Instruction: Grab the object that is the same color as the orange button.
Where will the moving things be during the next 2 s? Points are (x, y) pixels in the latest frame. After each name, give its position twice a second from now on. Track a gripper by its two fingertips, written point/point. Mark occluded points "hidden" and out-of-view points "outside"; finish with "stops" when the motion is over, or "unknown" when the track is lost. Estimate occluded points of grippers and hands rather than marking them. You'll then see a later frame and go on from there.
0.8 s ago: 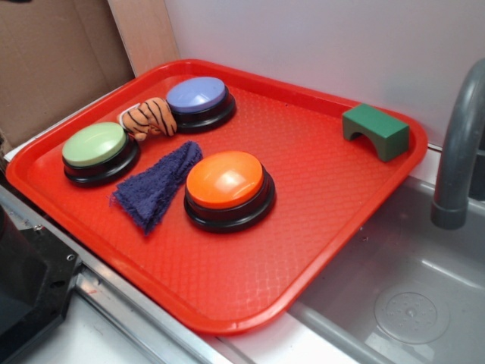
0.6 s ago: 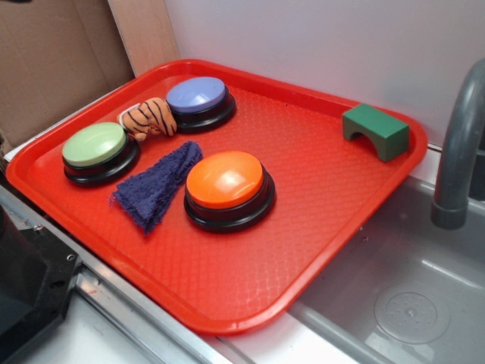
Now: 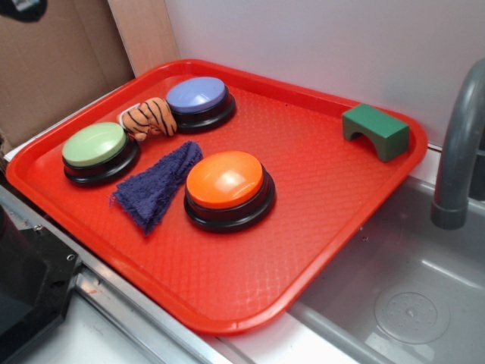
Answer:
robot's right gripper: (2, 4)/(37, 16) (68, 41)/(101, 60) (122, 79)/(153, 103) (154, 112)/(181, 135) (151, 116)/(173, 132)

